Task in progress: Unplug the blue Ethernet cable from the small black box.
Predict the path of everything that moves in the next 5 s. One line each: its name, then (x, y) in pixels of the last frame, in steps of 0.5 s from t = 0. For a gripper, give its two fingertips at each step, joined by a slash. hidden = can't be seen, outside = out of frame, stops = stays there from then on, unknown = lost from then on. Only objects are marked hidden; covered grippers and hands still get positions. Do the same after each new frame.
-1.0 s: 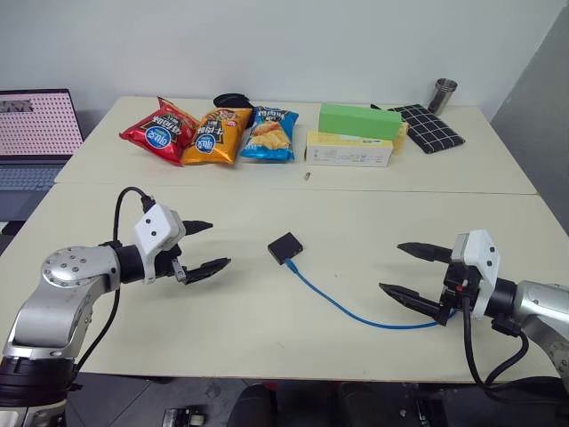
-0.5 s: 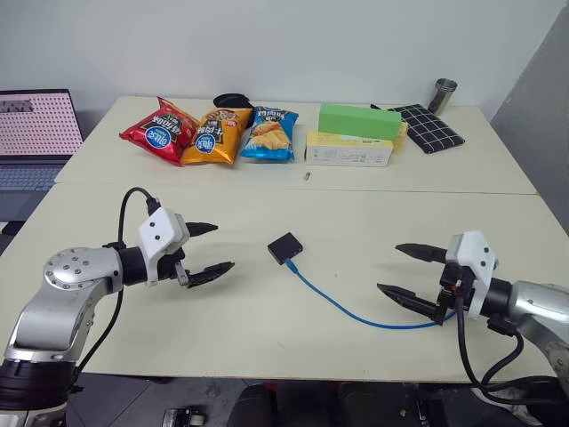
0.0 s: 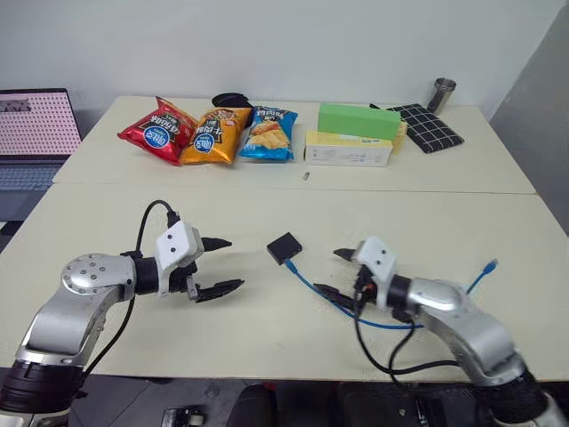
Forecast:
small black box: (285, 248) (285, 248) (288, 248) (290, 247) (291, 245) (291, 248) (290, 253) (298, 254) (299, 255) (297, 261) (282, 269)
blue Ethernet cable: (389, 326) (389, 326) (398, 327) (409, 311) (421, 294) (425, 288) (423, 290) (427, 294) (430, 295) (431, 300) (457, 311)
left gripper: (233, 244)/(244, 281) (235, 252)/(244, 290) (237, 247)/(249, 282) (261, 247)/(269, 270) (285, 246)/(289, 258) (294, 248)/(296, 255) (294, 252)/(294, 259) (300, 252)/(300, 260) (301, 253)/(301, 261) (299, 259)/(298, 267) (285, 267)/(284, 275)
right gripper: (333, 252)/(312, 284) (301, 256)/(284, 278) (308, 261)/(303, 266) (312, 253)/(311, 260) (317, 245)/(318, 253) (318, 245)/(320, 254) (327, 237)/(324, 266) (319, 250)/(314, 276) (315, 256)/(311, 273) (314, 266)/(312, 275) (344, 257)/(344, 262)

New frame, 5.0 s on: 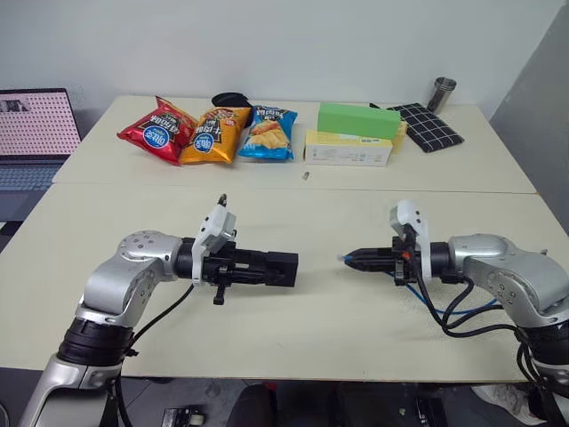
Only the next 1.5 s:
small black box: (282, 269) (286, 237) (257, 204) (238, 209)
blue Ethernet cable: (457, 311) (470, 291) stops
left gripper: (285, 267)/(284, 275) (290, 232)/(291, 241) (260, 198)/(265, 207) (236, 208)/(252, 220)
right gripper: (344, 257)/(344, 262) (399, 201)/(398, 209) (345, 213)/(331, 245) (336, 219)/(322, 251)

